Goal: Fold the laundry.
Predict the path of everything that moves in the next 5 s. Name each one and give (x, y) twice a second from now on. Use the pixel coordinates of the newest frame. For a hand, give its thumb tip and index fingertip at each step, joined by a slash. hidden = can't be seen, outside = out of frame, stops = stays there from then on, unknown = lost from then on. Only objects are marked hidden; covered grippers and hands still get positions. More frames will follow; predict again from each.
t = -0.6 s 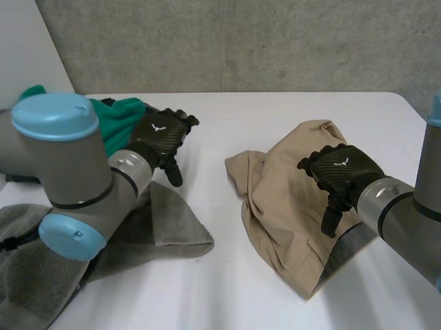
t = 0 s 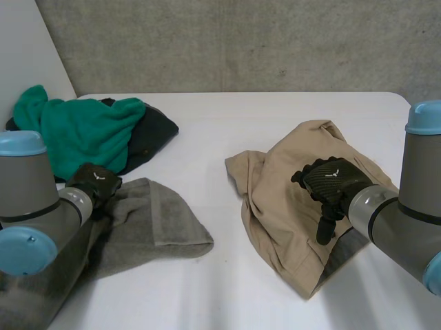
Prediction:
grey towel: (83, 250) (59, 190) (40, 141) stops
khaki shorts: (312, 201) (312, 201) (312, 201) (313, 201) (305, 192) (267, 149) (260, 161) (253, 173) (254, 138) (246, 109) (236, 159)
left robot hand: (99, 214)/(119, 185) (67, 160)/(81, 116) (77, 132)/(91, 78) (224, 193)/(256, 152) (235, 174)/(255, 149) (187, 116)/(207, 76) (183, 141)/(201, 102) (180, 165)/(194, 129) (177, 184)/(188, 150) (167, 171)/(179, 145) (156, 193)/(174, 152)
right robot hand: (322, 241)/(293, 180) (325, 239)/(296, 178) (327, 245)/(300, 184) (324, 272)/(308, 215) (313, 226)/(303, 199) (323, 114)/(312, 89) (312, 137)/(301, 112) (300, 161)/(289, 136) (306, 126)/(297, 104) (318, 115)/(306, 98) (324, 200)/(307, 169)

